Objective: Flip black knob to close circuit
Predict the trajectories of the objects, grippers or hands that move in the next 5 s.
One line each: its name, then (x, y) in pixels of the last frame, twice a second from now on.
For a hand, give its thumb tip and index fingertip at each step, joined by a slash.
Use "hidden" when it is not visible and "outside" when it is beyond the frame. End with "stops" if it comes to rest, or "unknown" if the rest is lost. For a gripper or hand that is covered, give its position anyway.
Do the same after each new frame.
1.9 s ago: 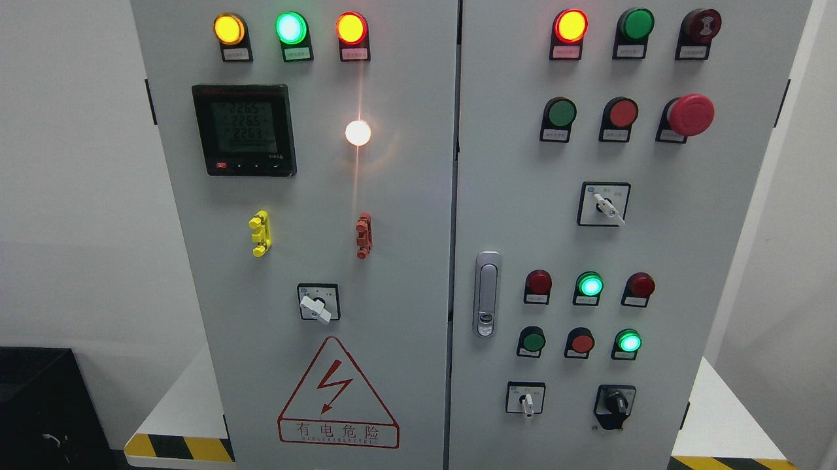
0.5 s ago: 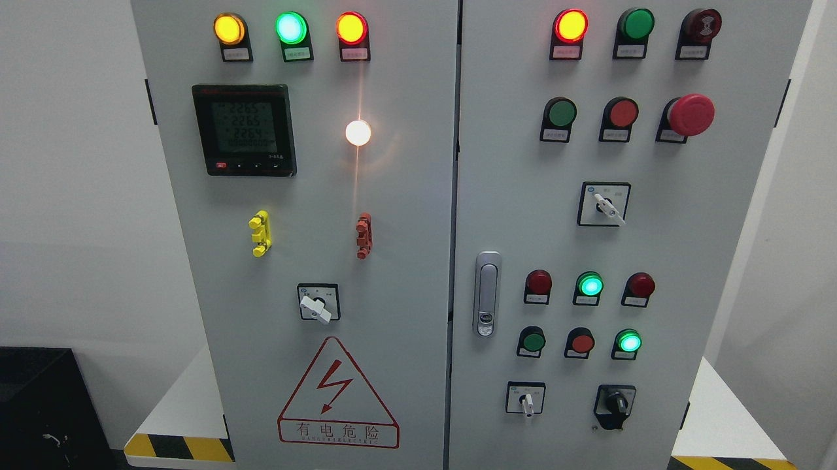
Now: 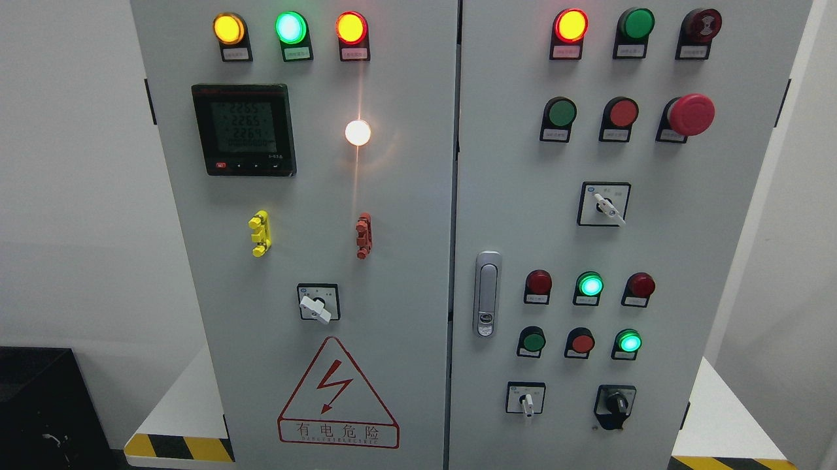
right robot hand: outside outside outside outside outside outside outside (592, 450)/(645, 460) (592, 434)/(643, 452) (590, 424)/(641, 446) (590, 420)/(640, 443)

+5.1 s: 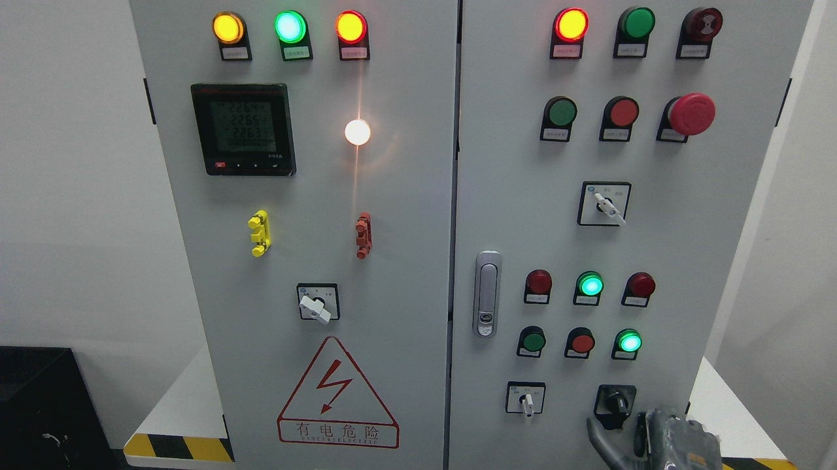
right robot hand: (590, 419)/(640, 443) (596, 419)/(645, 443) (603, 419)/(651, 444) (603, 418)/(654, 443) (607, 419)/(657, 443) (613, 421)/(664, 443) stops

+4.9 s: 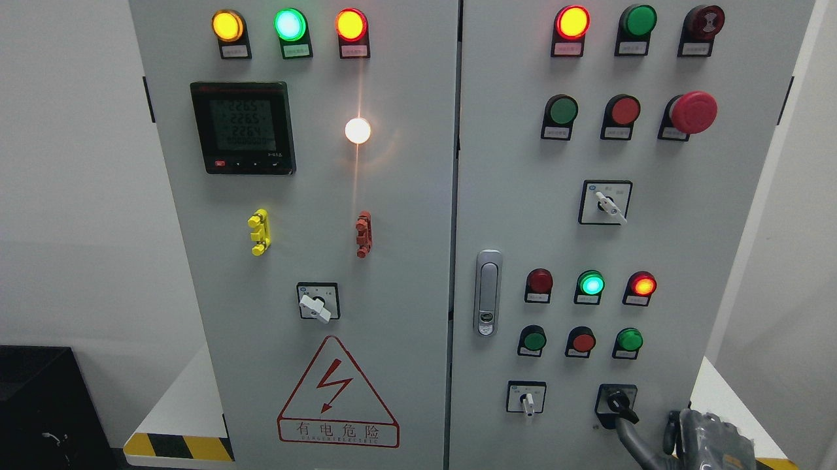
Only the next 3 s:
right robot hand: (620, 420)/(670, 441) (612, 416)/(662, 439) (603, 421)/(651, 443) (598, 433)/(646, 454) outside outside outside

